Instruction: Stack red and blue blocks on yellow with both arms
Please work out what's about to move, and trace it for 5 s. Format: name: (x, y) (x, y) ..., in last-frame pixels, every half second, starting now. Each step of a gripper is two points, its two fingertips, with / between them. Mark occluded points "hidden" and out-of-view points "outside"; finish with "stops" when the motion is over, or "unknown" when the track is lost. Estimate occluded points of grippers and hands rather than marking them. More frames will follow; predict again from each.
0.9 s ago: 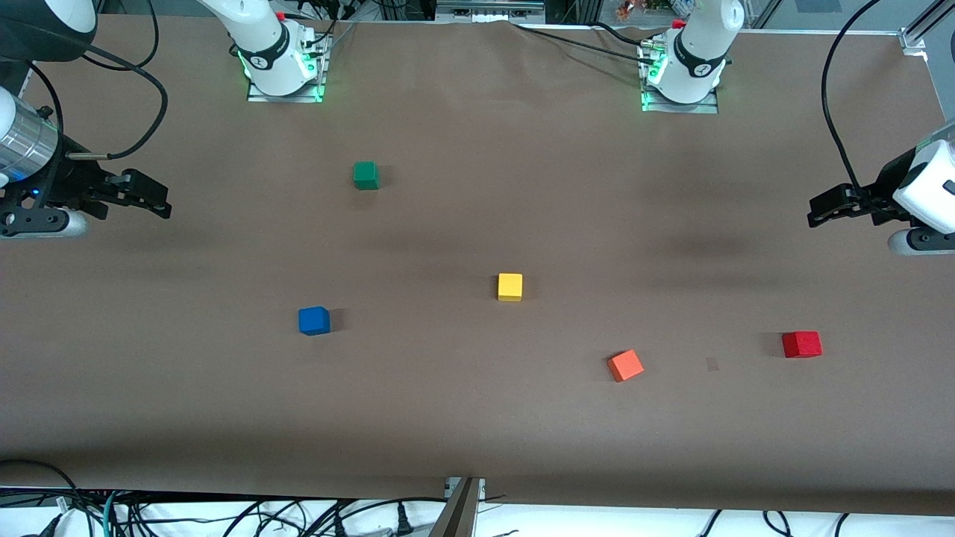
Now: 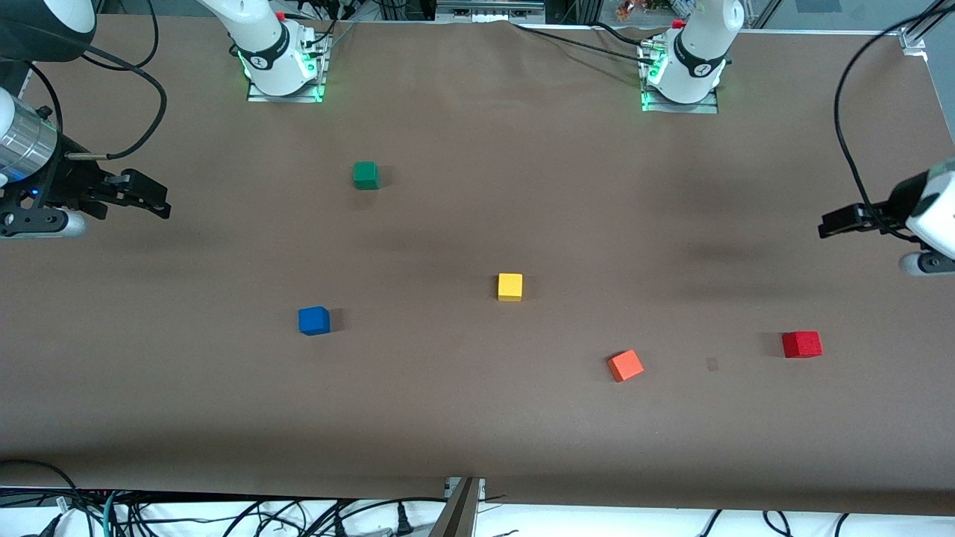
red block: (801, 345) (801, 345) (801, 345) (801, 345) (801, 345) (801, 348) (724, 346) (675, 345) hidden (516, 264) (516, 266)
robot's left gripper: (822, 232)/(877, 228) (828, 282)/(878, 278) (812, 316)/(855, 313) (786, 330)/(825, 328) (780, 338)/(820, 337) (788, 343)/(812, 342) (729, 354)/(754, 354) (606, 316)/(631, 319) (524, 274)/(549, 275) (499, 254)/(523, 257) (500, 259)/(524, 263)
robot's right gripper: (108, 214)/(165, 214) (108, 214)/(165, 214) (108, 214)/(165, 214) (108, 214)/(165, 214) (116, 218)/(173, 218) (147, 233)/(201, 229) (184, 257)/(233, 252) (242, 304)/(287, 301) (274, 325)/(315, 325) (290, 328)/(330, 326) (302, 326)/(331, 322)

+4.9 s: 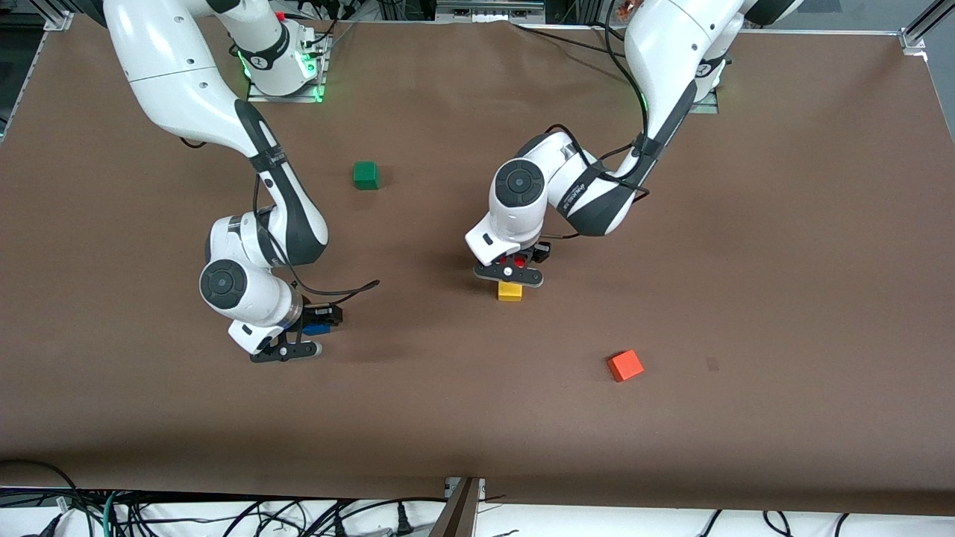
blue block: (315, 322) (331, 315) (348, 307) (364, 302) (371, 300) (415, 290) (486, 269) (509, 269) stops
robot's left gripper: (500, 256)/(523, 260) (498, 265)/(522, 269) (498, 269)/(521, 273) (499, 273)/(524, 277) (510, 293)/(552, 295) (635, 322)/(690, 324) (738, 277)/(801, 273) (791, 259)/(853, 253) (800, 253)/(862, 249) (792, 229)/(853, 224) (791, 223)/(849, 218)
robot's right gripper: (300, 326)/(334, 322) (305, 324)/(328, 321) (315, 315)/(339, 313) (357, 302)/(383, 301) (353, 304)/(379, 303) (402, 289)/(427, 293) (477, 263)/(501, 271) (500, 260)/(523, 268) (502, 267)/(525, 274) (500, 272)/(525, 278) (489, 271)/(530, 282)

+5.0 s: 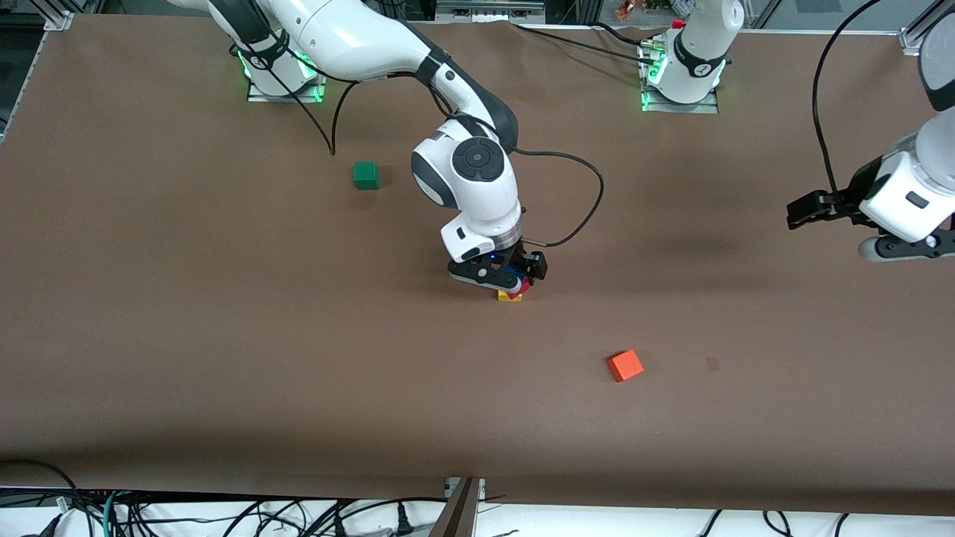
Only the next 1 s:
robot's right gripper: (489, 271)/(530, 282) (429, 272)/(474, 287) (285, 260)/(332, 276)

